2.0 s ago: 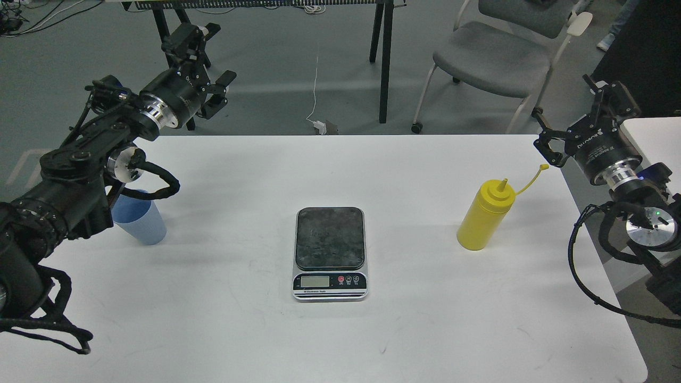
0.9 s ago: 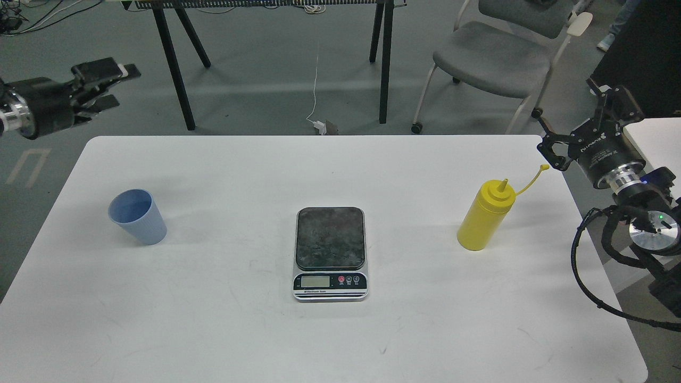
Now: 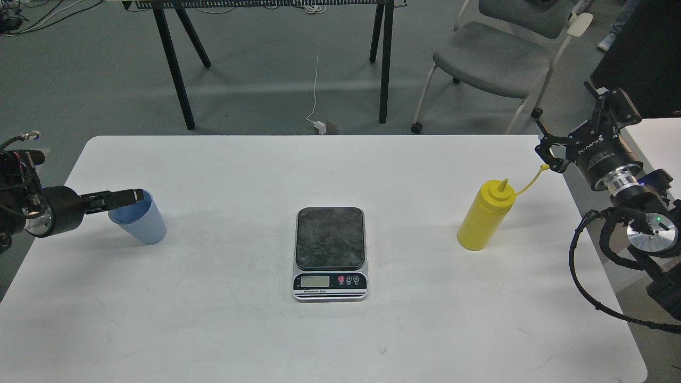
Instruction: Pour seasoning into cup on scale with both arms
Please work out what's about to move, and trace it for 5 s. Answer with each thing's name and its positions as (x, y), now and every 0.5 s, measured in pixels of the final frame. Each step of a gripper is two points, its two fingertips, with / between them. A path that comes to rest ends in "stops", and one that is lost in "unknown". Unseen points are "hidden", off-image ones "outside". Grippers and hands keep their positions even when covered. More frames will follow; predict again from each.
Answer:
blue plastic cup: (138, 217) (138, 217) (138, 217) (141, 214) (193, 175) (277, 176) (308, 202) (323, 218) (334, 227) stops
robot's left gripper: (139, 194)/(104, 198) (136, 205)/(101, 208) (119, 204)/(113, 205) (121, 208)/(119, 208) (179, 163)/(178, 163) (279, 158)/(277, 157) (310, 190)/(308, 188) (324, 202)/(322, 199) (337, 215)/(328, 203) (350, 146)/(322, 133) (161, 0)/(172, 45)
robot's right gripper: (587, 83)/(541, 117) (584, 84)/(539, 118) (581, 87)/(536, 121) (580, 90)/(536, 124) (582, 90)/(537, 124) (584, 93)/(539, 126) (585, 97)/(541, 129) (583, 99)/(539, 131) (582, 100)/(538, 133) (583, 102)/(538, 134) (644, 131)/(588, 152)

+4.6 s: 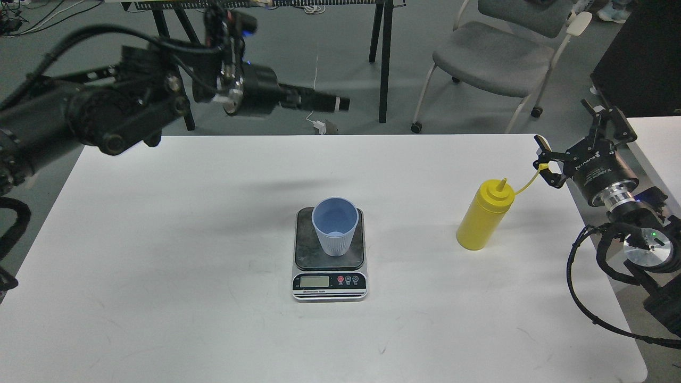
yellow squeeze bottle: (486, 214) (486, 214) (486, 214) (486, 213) (485, 211) (480, 197) (448, 140) (401, 105) (341, 118) (329, 133) (336, 124)
robot's left gripper: (339, 73)/(309, 73) (140, 19)/(158, 63) (116, 56)/(142, 96) (111, 65)/(136, 104) (110, 69)/(135, 108) (112, 68)/(136, 107) (116, 66)/(141, 105) (126, 67)/(151, 106) stops
robot's right gripper: (586, 100)/(541, 132) (638, 157)/(583, 173) (589, 222)/(540, 228) (533, 208)/(487, 215) (508, 195)/(465, 203) (489, 180)/(485, 181) (442, 114)/(439, 117) (360, 124)/(362, 125) (311, 143)/(313, 143) (311, 159)/(313, 158) (312, 163)/(314, 162)

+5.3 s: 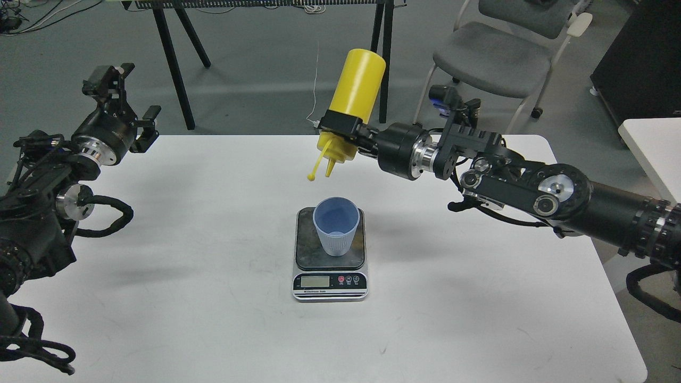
yellow squeeze bottle: (352, 106) (461, 104) (491, 164) (506, 205) (505, 214) (510, 216) (518, 218) (525, 220) stops
robot's right gripper: (318, 130)/(320, 131) (468, 84)/(465, 86) (520, 154)/(516, 155) (510, 174)/(506, 174) (513, 185)/(502, 185) (536, 198)/(490, 199) (567, 227)/(520, 235) (615, 195)/(569, 218) (615, 45)/(562, 81) (494, 40)/(445, 71) (481, 58)/(433, 86)

